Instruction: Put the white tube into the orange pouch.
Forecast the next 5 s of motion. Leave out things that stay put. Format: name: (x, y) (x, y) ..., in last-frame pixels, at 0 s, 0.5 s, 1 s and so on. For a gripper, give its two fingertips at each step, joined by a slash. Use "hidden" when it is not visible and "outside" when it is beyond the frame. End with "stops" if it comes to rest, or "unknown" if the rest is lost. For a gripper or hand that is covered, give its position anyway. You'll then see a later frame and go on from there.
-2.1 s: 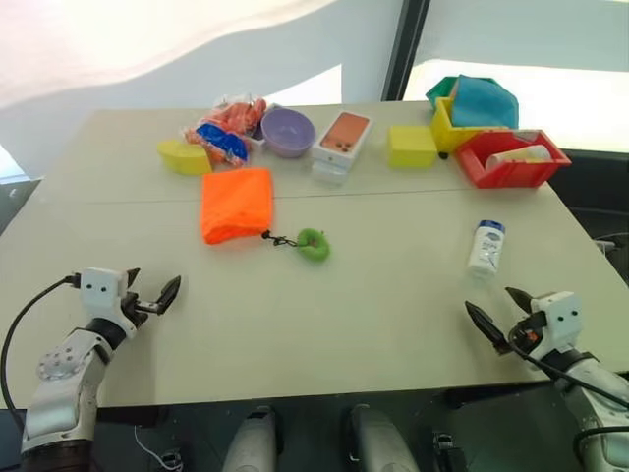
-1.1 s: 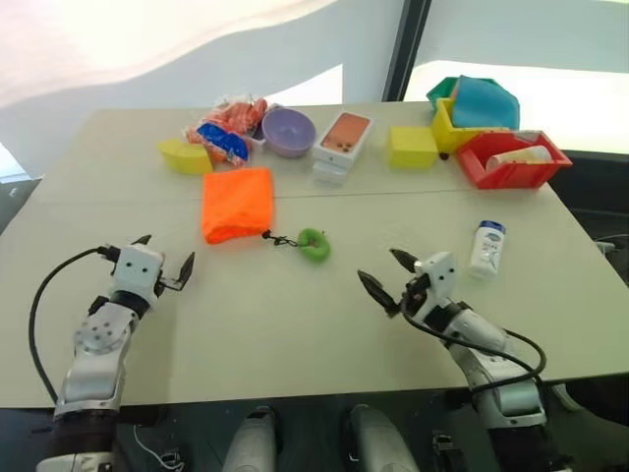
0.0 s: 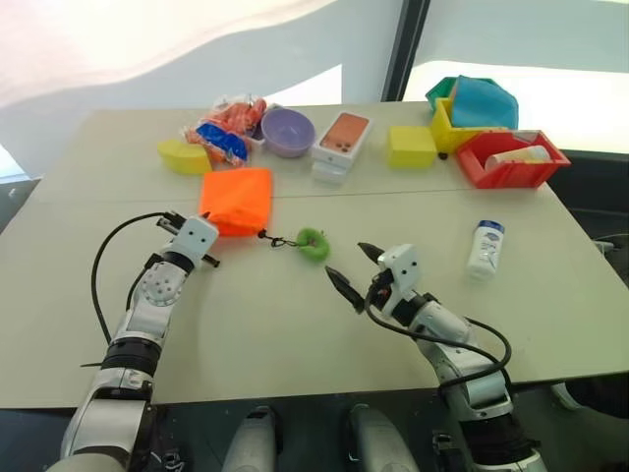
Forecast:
orange drawstring pouch: (236, 204) (230, 217) (223, 233) (217, 242) (217, 242) (220, 241) (225, 244) (228, 251) (215, 253) (213, 252) (218, 256)
white tube with blue cap: (486, 249) (485, 248) (483, 247) (484, 247) (467, 242) (352, 263) (278, 276) (275, 275) (286, 292) (262, 295) (253, 281)
green fuzzy ring: (313, 245) (312, 245) (310, 244) (310, 244) (307, 245) (307, 244) (308, 244) (306, 244) (303, 246) (297, 250) (296, 250)
left gripper: (208, 212)/(211, 215) (212, 233)/(216, 236) (216, 256)/(221, 259) (210, 273)/(215, 274) (215, 273)/(220, 275) (221, 264)/(226, 266) (236, 265)/(241, 266) (247, 272)/(252, 274) (217, 268)/(221, 270) (211, 266)/(213, 269) (234, 280)/(236, 283)
right gripper: (325, 265)/(357, 243) (371, 259)/(405, 242) (427, 251)/(465, 243) (459, 250)/(498, 247) (452, 251)/(481, 250) (353, 280)/(372, 266) (281, 293)/(298, 273) (276, 290)/(293, 270) (292, 309)/(306, 287) (269, 312)/(284, 289) (257, 296)/(271, 275)

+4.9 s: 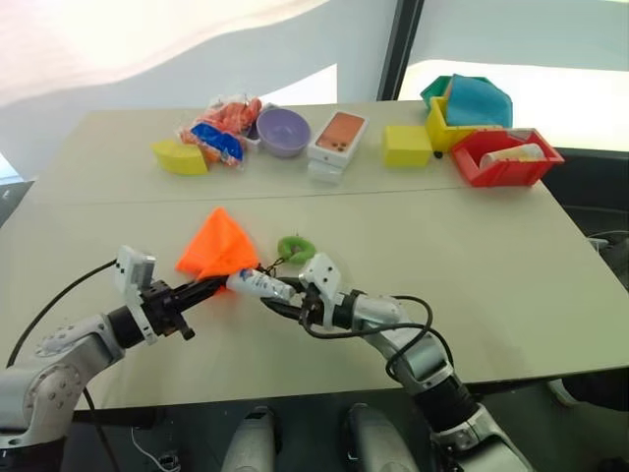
orange drawstring pouch: (218, 252) (217, 271) (218, 278) (210, 283) (209, 283) (206, 289) (194, 299) (196, 301) (214, 295) stops
white tube with blue cap: (255, 284) (244, 274) (238, 279) (231, 293) (218, 295) hidden hidden hidden hidden hidden hidden
green fuzzy ring: (297, 250) (294, 250) (297, 250) (294, 250) (294, 250) (293, 254) (272, 269) (274, 267) (322, 248) (329, 245) (326, 245)
left gripper: (227, 275)/(229, 278) (256, 297)/(259, 300) (262, 307)/(264, 311) (223, 298)/(225, 302) (227, 297)/(230, 300) (223, 324)/(225, 326) (195, 322)/(199, 325) (178, 281)/(200, 297) (220, 266)/(239, 289) (250, 262)/(262, 286) (270, 265)/(277, 288)
right gripper: (260, 299)/(275, 278) (248, 288)/(259, 264) (250, 282)/(258, 264) (262, 305)/(274, 278) (246, 298)/(249, 294) (244, 293)/(248, 286) (268, 291)/(273, 269) (274, 278)/(275, 266) (324, 261)/(329, 254) (331, 259)/(337, 252) (328, 259)/(334, 251)

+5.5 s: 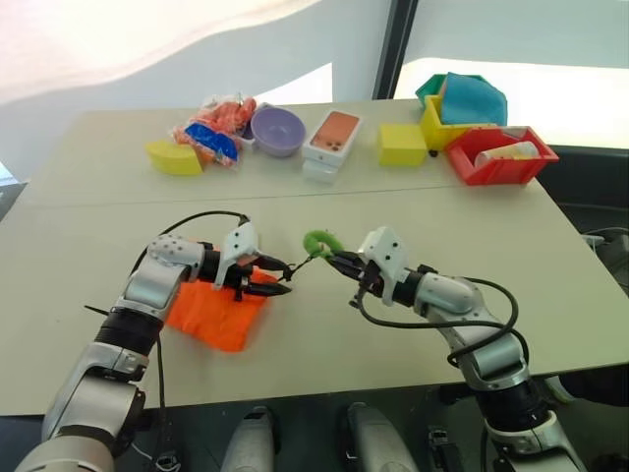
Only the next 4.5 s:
orange drawstring pouch: (215, 296) (215, 296) (215, 294) (216, 293) (219, 291) (219, 293) (218, 291) (213, 291) (202, 290) (204, 292)
green fuzzy ring: (323, 245) (323, 246) (323, 246) (328, 249) (338, 256) (338, 256) (338, 256) (338, 255) (354, 249) (343, 263)
left gripper: (290, 267)/(292, 290) (293, 278)/(293, 281) (286, 269)/(288, 292) (290, 263)/(292, 286) (297, 263)/(298, 287) (304, 272)/(302, 298) (309, 261)/(307, 282) (309, 264)/(310, 273) (264, 283)/(265, 294) (246, 260)/(261, 303)
right gripper: (325, 259)/(331, 251) (326, 260)/(332, 253) (326, 260)/(332, 253) (331, 262)/(337, 256) (343, 269)/(348, 263) (343, 269)/(348, 263) (343, 268)/(348, 262) (343, 267)/(348, 261) (363, 252)/(367, 245) (345, 264)/(368, 236)

